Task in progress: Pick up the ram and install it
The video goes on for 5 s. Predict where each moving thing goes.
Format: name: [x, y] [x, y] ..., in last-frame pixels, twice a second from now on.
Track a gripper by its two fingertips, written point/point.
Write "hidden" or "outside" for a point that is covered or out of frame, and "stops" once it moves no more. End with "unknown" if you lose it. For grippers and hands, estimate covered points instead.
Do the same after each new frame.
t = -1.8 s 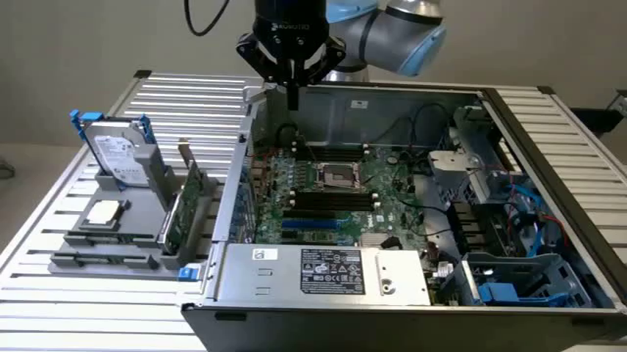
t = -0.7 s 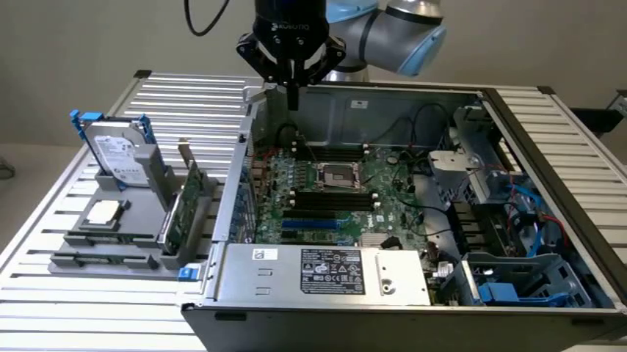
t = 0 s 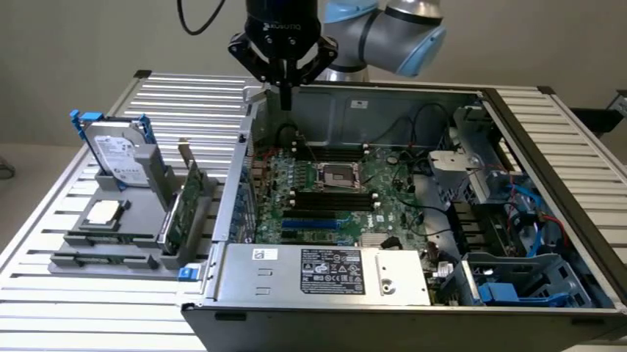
gripper: [283, 107]/[283, 107] [266, 107]/[266, 107] [250, 109]/[250, 109] [238, 113]/[238, 113] [232, 117]/[231, 117] [226, 118]/[225, 118] [217, 119]/[216, 119] [208, 121]/[207, 121] [199, 124]/[198, 124] [186, 126]/[186, 126] [168, 128]/[168, 128]

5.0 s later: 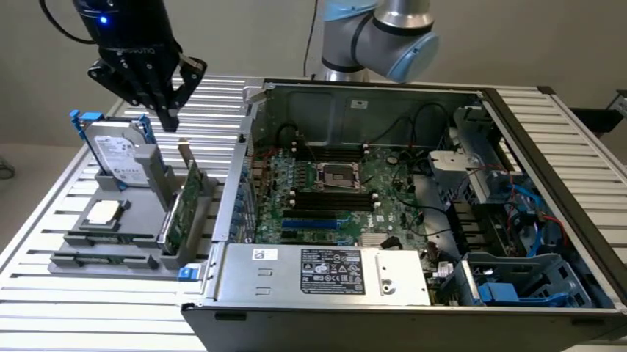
gripper: [168, 128]/[168, 128] [149, 131]/[149, 131] [136, 135]/[136, 135] [128, 141]/[127, 141] [118, 148]/[118, 148] [110, 155]/[109, 155] [103, 160]/[103, 160] [97, 165]/[97, 165] [92, 169]/[92, 169] [90, 173]/[89, 173] [87, 175]/[87, 175]

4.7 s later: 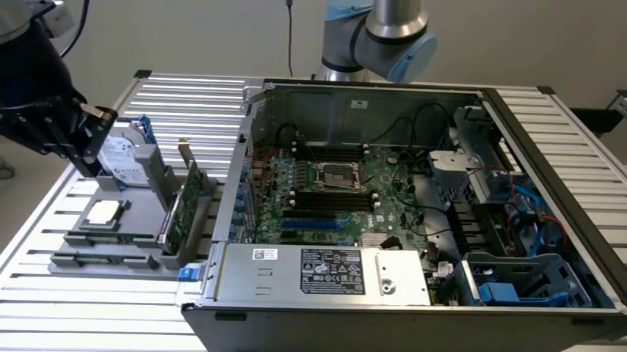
gripper: [89, 174]/[88, 174] [86, 175]/[86, 175] [83, 177]/[82, 177] [82, 177]/[82, 177] [82, 177]/[81, 177] [82, 177]/[82, 177] [81, 178]/[81, 178] [82, 180]/[81, 180] stops

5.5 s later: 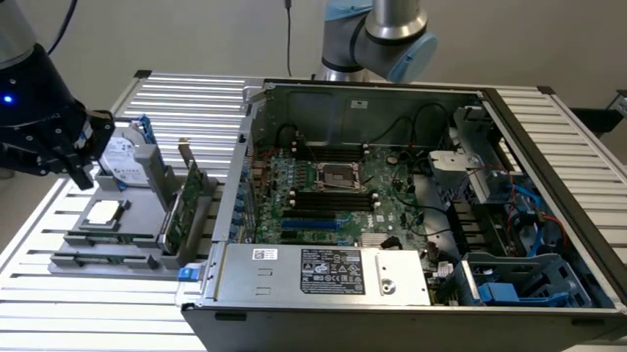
gripper: [82, 186]/[82, 186] [83, 188]/[83, 188] [84, 191]/[84, 191] [85, 193]/[85, 193] [86, 195]/[85, 195] [86, 196]/[85, 196] [86, 197]/[85, 197] stops

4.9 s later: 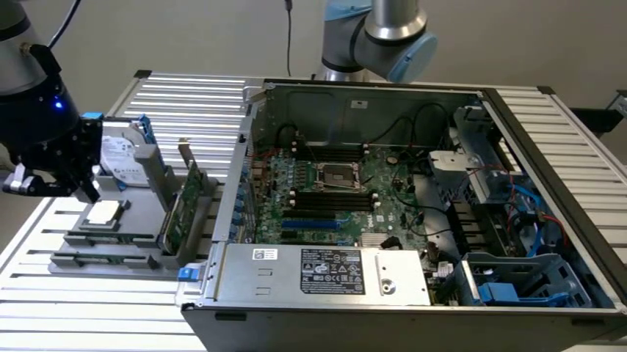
gripper: [85, 201]/[85, 202] [86, 201]/[82, 206] [88, 198]/[78, 214] [85, 207]/[74, 223] [84, 217]/[73, 234] [85, 224]/[75, 241] [87, 230]/[77, 248] [90, 234]/[80, 252] [92, 238]/[83, 255] [94, 242]/[85, 259] [97, 245]/[88, 262]

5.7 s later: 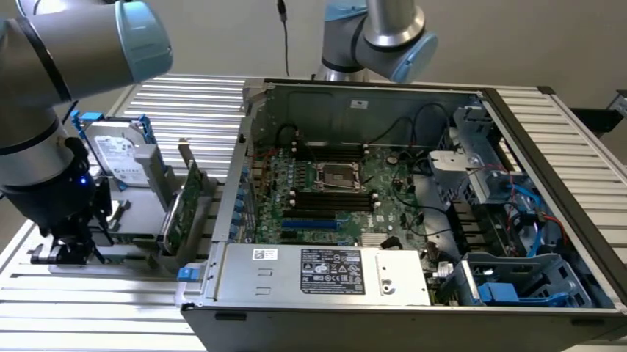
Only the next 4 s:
green RAM stick: [103, 260] [103, 260] [103, 260] [103, 260] [103, 260] [103, 260] [103, 259] [101, 255] [95, 248]
gripper: [101, 248]/[92, 265] [105, 249]/[97, 265] [108, 250]/[100, 266] [110, 252]/[102, 268] [111, 254]/[103, 270] [108, 261]/[107, 264] [108, 261]/[107, 264] [105, 258]/[104, 260] [100, 251]/[98, 254]

